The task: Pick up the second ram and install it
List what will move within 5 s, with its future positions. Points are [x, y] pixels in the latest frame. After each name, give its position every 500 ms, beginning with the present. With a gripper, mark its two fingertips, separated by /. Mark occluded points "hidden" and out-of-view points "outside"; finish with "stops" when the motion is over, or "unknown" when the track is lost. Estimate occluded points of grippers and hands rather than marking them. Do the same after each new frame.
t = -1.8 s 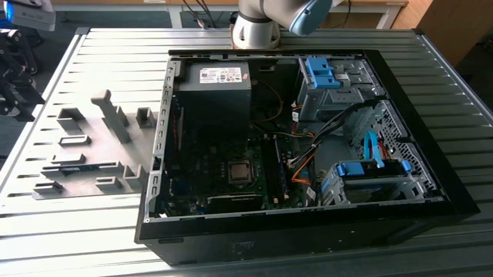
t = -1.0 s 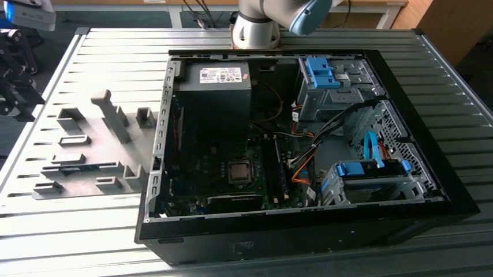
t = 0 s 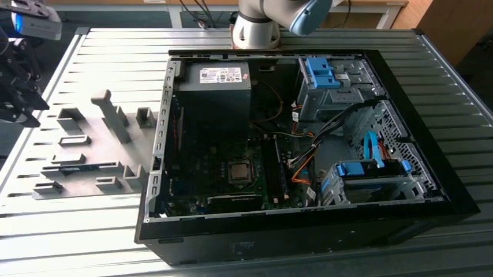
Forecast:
gripper: [42, 119]/[35, 136] [45, 122]/[37, 138] [46, 123]/[38, 140] [46, 123]/[38, 140] [46, 124]/[39, 140] [48, 126]/[41, 142] [51, 130]/[44, 146] [53, 134]/[46, 150] [55, 137]/[49, 153] [58, 141]/[52, 156] [60, 143]/[54, 159]

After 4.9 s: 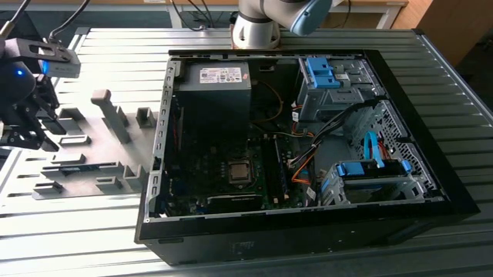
gripper: [60, 143]/[53, 159] [60, 143]/[54, 159] [61, 144]/[54, 159] [61, 144]/[55, 160] [63, 147]/[57, 162] [65, 151]/[59, 166] [67, 154]/[61, 170] stops

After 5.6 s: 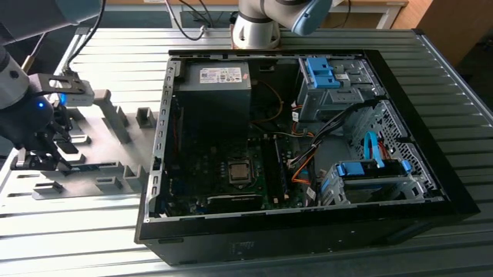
gripper: [72, 161]/[67, 176] [74, 163]/[69, 178] [76, 165]/[71, 181] [78, 167]/[72, 182] [79, 169]/[74, 183] [79, 171]/[75, 182] [79, 171]/[76, 182] [79, 173]/[77, 180] stops

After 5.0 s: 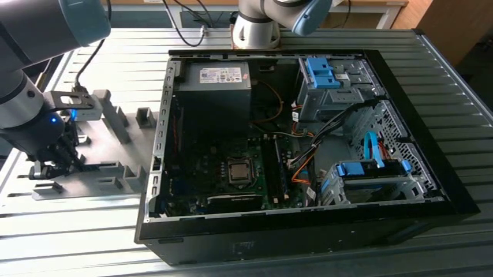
green RAM stick: [82, 168] [81, 168] [81, 168] [81, 168] [81, 168] [81, 168] [80, 168] [77, 165] [74, 163] [71, 160] [68, 157]
gripper: [79, 175]/[78, 178] [78, 175]/[78, 177] [78, 176]/[78, 177] [78, 176]/[78, 177] [78, 176]/[78, 177] [78, 176]/[78, 177] [78, 175]/[77, 177] [76, 173]/[75, 175] [73, 171]/[72, 173] [70, 168]/[69, 170] [66, 165]/[66, 167]

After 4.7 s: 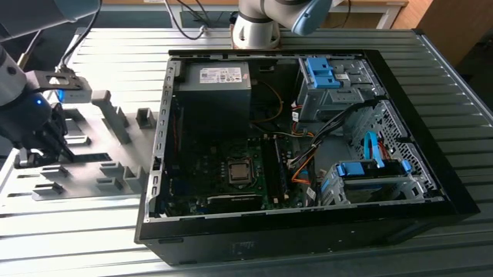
green RAM stick: [70, 159] [67, 156] [64, 152] [61, 148] [58, 144] [55, 141] [52, 138] [52, 137] [51, 137] stops
gripper: [68, 167]/[68, 169] [65, 164]/[64, 166] [62, 161]/[61, 162] [58, 157]/[57, 159] [53, 153]/[53, 155] [49, 149]/[48, 151] [47, 147]/[46, 149] [47, 147]/[46, 149] [47, 147]/[46, 149] [45, 146]/[44, 148] [43, 144]/[42, 146]

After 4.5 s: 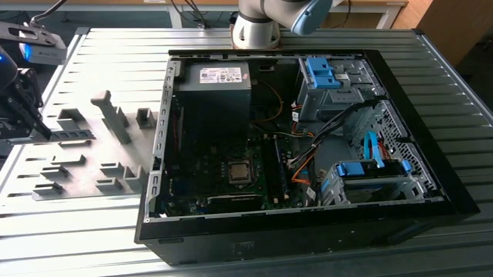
green RAM stick: [51, 136] [49, 134] [47, 131] [46, 129] [44, 127] [43, 125] [41, 123] [40, 121] [38, 119] [36, 118] [34, 116]
gripper: [45, 146]/[44, 148] [43, 144]/[42, 146] [40, 142]/[40, 144] [38, 140]/[37, 142] [36, 138]/[35, 140] [35, 136]/[34, 138] [33, 134]/[32, 136] [31, 132]/[30, 134] [29, 131]/[28, 133] [28, 129]/[27, 131] [25, 127]/[25, 129]

